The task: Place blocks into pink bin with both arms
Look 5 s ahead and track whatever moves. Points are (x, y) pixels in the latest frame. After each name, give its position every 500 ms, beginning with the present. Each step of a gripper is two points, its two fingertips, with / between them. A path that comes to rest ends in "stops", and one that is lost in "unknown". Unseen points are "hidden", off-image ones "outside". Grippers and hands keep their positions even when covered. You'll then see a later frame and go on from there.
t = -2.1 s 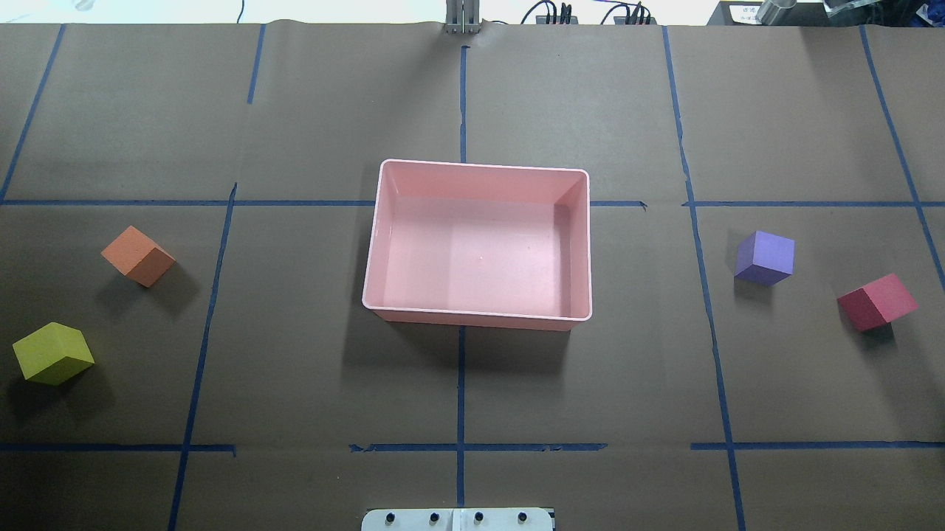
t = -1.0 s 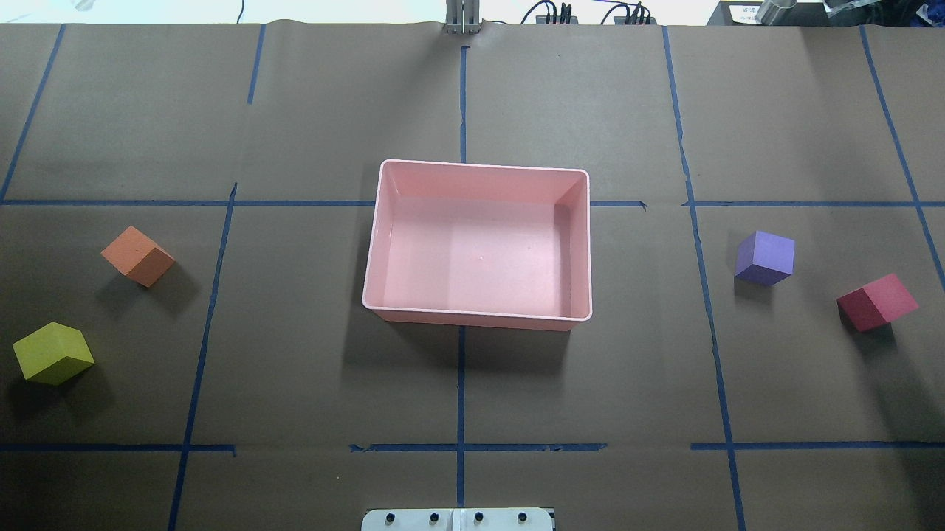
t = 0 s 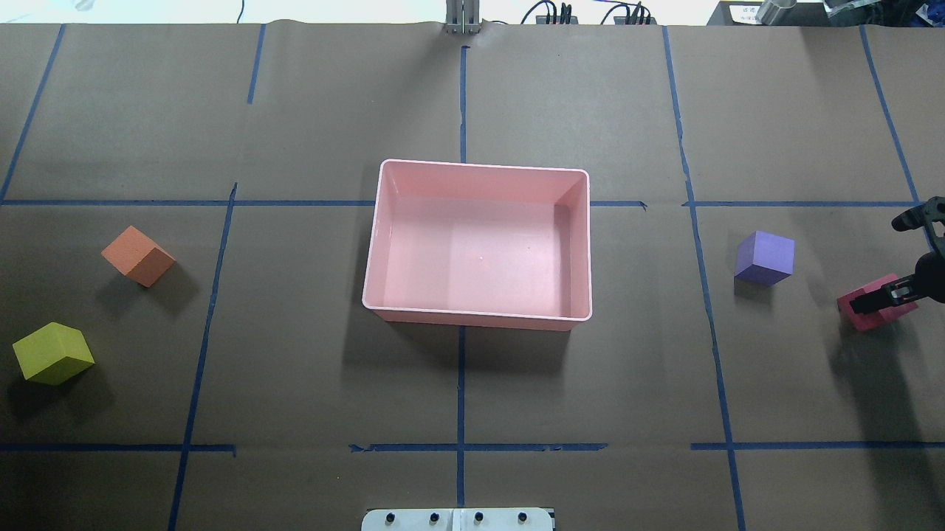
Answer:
red block: (877, 302) (878, 301) (835, 269) (719, 242) (604, 236) (561, 252) (549, 264) stops
robot's left gripper: outside outside outside outside outside outside outside outside (52, 209)/(95, 236) (100, 231)/(142, 257) (111, 239)/(152, 264)
robot's right gripper: (856, 307)/(902, 291) (851, 310)/(885, 298) (812, 282)/(846, 272) (687, 237)/(729, 235) (551, 231)/(595, 238) (526, 223)/(589, 237) (577, 198)/(641, 205) (718, 164)/(779, 155) (903, 173)/outside outside outside

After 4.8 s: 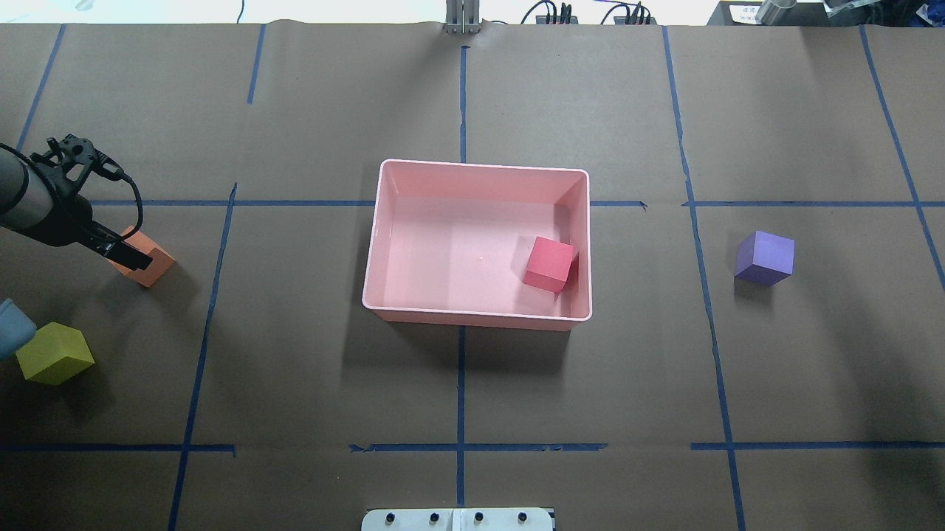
orange block: (137, 257) (137, 257) (139, 256) (190, 237) (241, 218) (316, 213) (404, 239) (433, 262) stops
robot's left gripper: (106, 237)/(147, 263) (115, 240)/(156, 265) (126, 251)/(165, 275) (139, 251)/(168, 268) (183, 210)/(217, 221) (312, 212)/(351, 215) (393, 224)/(445, 226) stops
robot's right gripper: outside outside outside outside outside outside (896, 203)/outside (811, 217)/(869, 215) (760, 235)/(817, 241) (748, 250)/(803, 256) (742, 263)/(794, 267)

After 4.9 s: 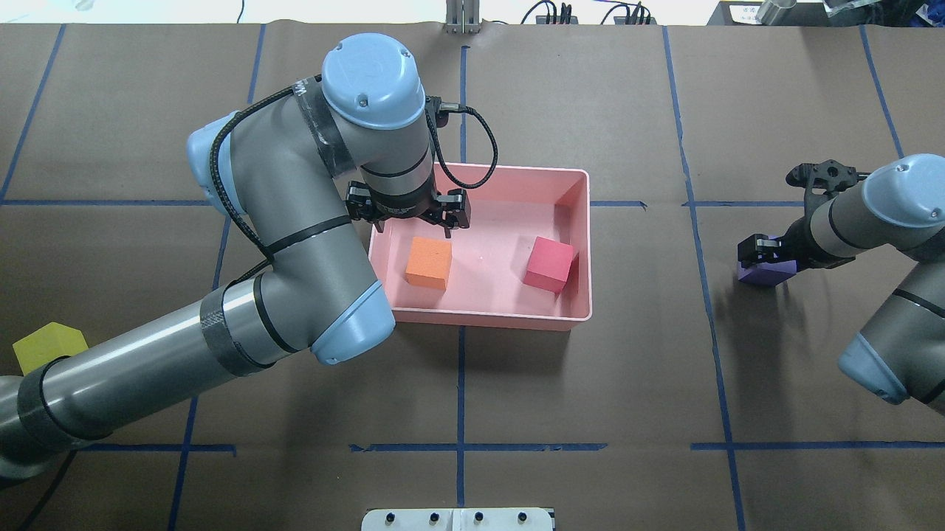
purple block: (768, 261) (752, 255) (729, 244) (655, 225) (561, 217) (493, 265) (494, 278) stops
robot's left gripper: (386, 225)/(447, 230) (358, 212)/(417, 224) (243, 177)/(295, 201) (84, 166)/(129, 198) (16, 179)/(61, 213) outside/(48, 224) outside/(40, 258) (12, 290)/(52, 324) (21, 323)/(55, 362) (26, 322)/(53, 367) (25, 325)/(50, 371)
robot's right gripper: (743, 262)/(796, 267) (734, 258)/(769, 261) (697, 240)/(734, 243) (621, 206)/(660, 213) (503, 212)/(542, 225) (445, 224)/(500, 246) (495, 227)/(556, 243) (544, 224)/(607, 236) (555, 226)/(617, 238) stops

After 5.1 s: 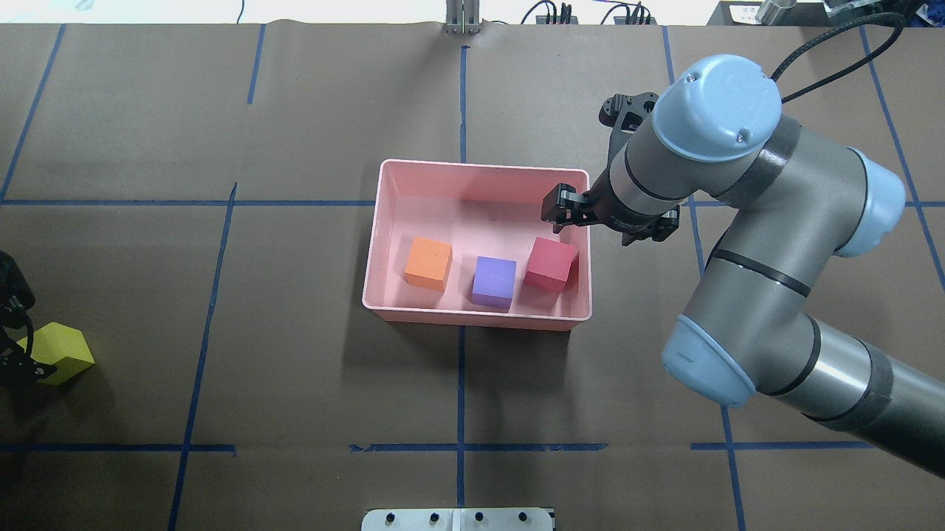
yellow block: (53, 354) (53, 354) (53, 354) (62, 351) (96, 298) (144, 241) (302, 206) (430, 199) (449, 211) stops
robot's left gripper: (25, 326)/(50, 371) (37, 326)/(61, 369) (47, 336)/(69, 376) (60, 348)/(75, 376) (76, 301)/(96, 325) (161, 217)/(191, 232) (298, 183)/(337, 190) (422, 192)/(469, 194) (396, 186)/(456, 190) (240, 161)/(296, 177) outside/(40, 180)
robot's right gripper: (559, 227)/(621, 239) (562, 229)/(625, 240) (564, 230)/(627, 241) (579, 216)/(642, 225) (678, 169)/(742, 165) (832, 166)/(889, 145) outside outside outside stops

